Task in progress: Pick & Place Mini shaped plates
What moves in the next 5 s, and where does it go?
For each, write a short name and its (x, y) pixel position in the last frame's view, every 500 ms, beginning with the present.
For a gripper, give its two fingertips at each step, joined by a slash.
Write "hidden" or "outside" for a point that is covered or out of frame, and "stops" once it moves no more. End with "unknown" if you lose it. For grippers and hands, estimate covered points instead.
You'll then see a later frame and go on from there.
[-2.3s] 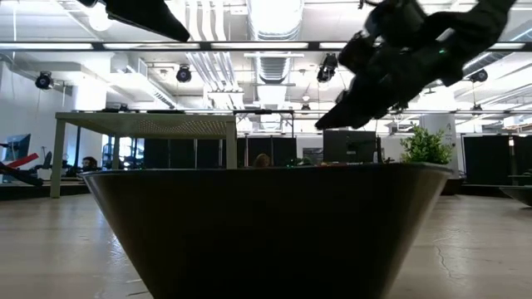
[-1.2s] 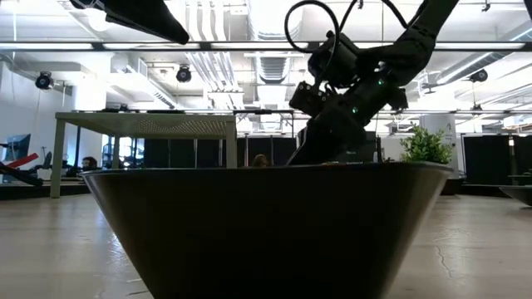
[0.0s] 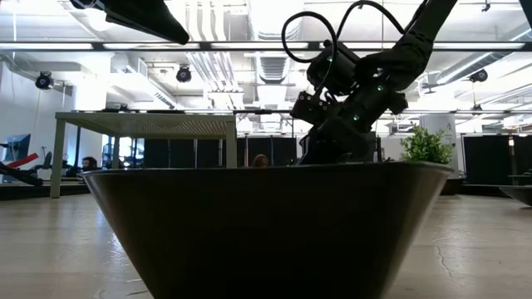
black square mini bowl: hidden hidden hidden (281, 87) (278, 84) (275, 81) (272, 81) (268, 79) (263, 68) (258, 56) (224, 61)
robot's left gripper: (186, 39)/(186, 39) (190, 35)/(190, 35) (202, 44)/(205, 43) (234, 48)/(240, 46) (244, 57)/(251, 55) (246, 63)/(253, 61) (249, 65)/(250, 65) (251, 66)/(251, 66) (252, 65)/(252, 65) (240, 47)/(240, 47) (208, 57)/(208, 57)
robot's right gripper: (288, 185)/(288, 185) (292, 138)/(292, 138) (296, 79)/(296, 79) (293, 78)/(293, 78) (291, 73)/(291, 73) (289, 69)/(289, 69) (289, 70)/(289, 70) (288, 66)/(288, 66) (289, 43)/(288, 45) (322, 13)/(319, 18) outside/(334, 5)

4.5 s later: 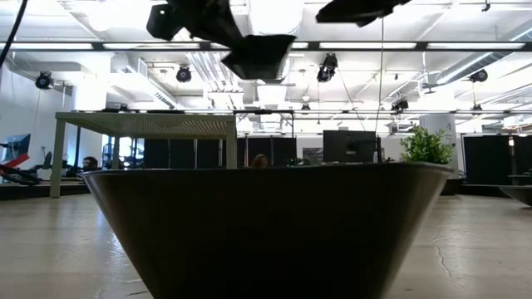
black square mini bowl: (258, 56) (224, 61) (218, 93) (216, 106) (215, 108) stops
robot's left gripper: (240, 47)/(240, 47) (208, 57)/(208, 57) (202, 87)/(202, 87) (200, 100)/(200, 100) (199, 101)/(199, 101) (197, 101)/(197, 101) (197, 101)/(197, 101) (197, 102)/(197, 102) (194, 102)/(200, 101) (200, 81)/(205, 80) (203, 29)/(205, 27)
robot's right gripper: (322, 13)/(319, 18) outside/(334, 5) (338, 0)/(334, 5) (338, 1)/(335, 6) (339, 4)/(336, 9) (339, 4)/(336, 9) (339, 4)/(336, 9) (339, 4)/(336, 9) (339, 4)/(336, 9) (341, 9)/(337, 13) (339, 11)/(339, 12)

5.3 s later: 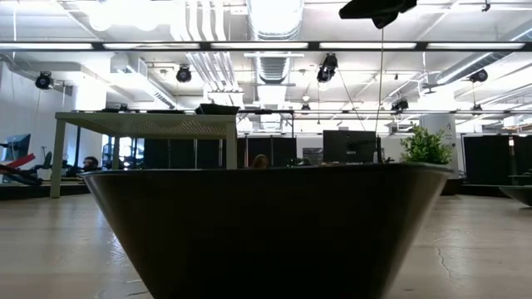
robot's left gripper: outside (151, 5)/(148, 1) (103, 37)/(94, 31) outside outside outside outside outside outside outside outside
robot's right gripper: (342, 16)/(342, 16) (344, 21)/(344, 21) (344, 20)/(344, 20) outside stops

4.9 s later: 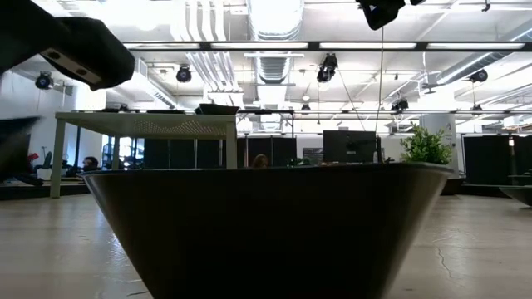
black shallow mini plate: (3, 148) (88, 73) (156, 16) (156, 28) (150, 37) (130, 60) (112, 87) (110, 100) (110, 100) (109, 106) (108, 110)
robot's left gripper: outside (70, 40)/(70, 40) outside (136, 14)/(136, 14) (131, 24)/(131, 24) (110, 54)/(110, 54) (97, 76)/(97, 76) (93, 93)/(93, 93) (95, 88)/(95, 88) (95, 98)/(95, 98) (94, 99)/(96, 98)

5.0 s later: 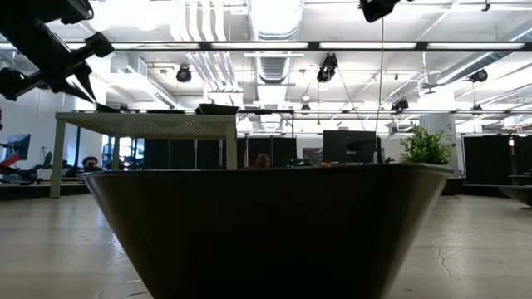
robot's left gripper: (94, 99)/(96, 98) (94, 95)/(99, 93) (143, 64)/(143, 64) (157, 33)/(157, 33) (158, 38)/(158, 38) (164, 43)/(164, 43) (169, 32)/(169, 32) stops
robot's right gripper: outside outside outside (355, 20)/(354, 20) (348, 73)/(348, 73) (345, 82)/(345, 82) (333, 115)/(333, 115) (336, 140)/(336, 140) (329, 152)/(334, 153) (323, 171)/(334, 173) (325, 180)/(336, 182)

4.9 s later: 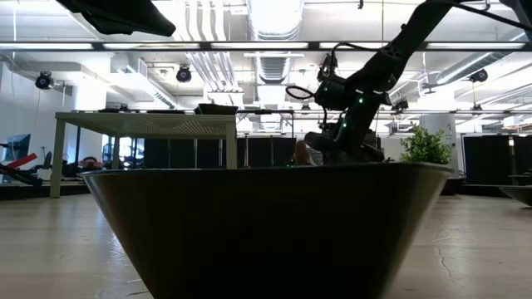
black rounded mini dish: hidden hidden hidden hidden (302, 119) (300, 91) (294, 59) (290, 47) (284, 31) (281, 21) (280, 20)
robot's left gripper: (170, 29)/(170, 29) (170, 27)/(170, 27) (170, 27)/(170, 27) (169, 26)/(169, 26) (171, 26)/(171, 26) (181, 20)/(181, 20) outside outside outside outside (250, 5)/(255, 2)
robot's right gripper: (325, 179)/(335, 181) (326, 182)/(336, 184) (323, 190)/(331, 191) (324, 187)/(324, 187) (314, 138)/(314, 138) (309, 87)/(309, 87) (303, 56)/(303, 56) (300, 51)/(300, 51) (293, 35)/(293, 35) (289, 21)/(289, 22) (289, 22)/(289, 22)

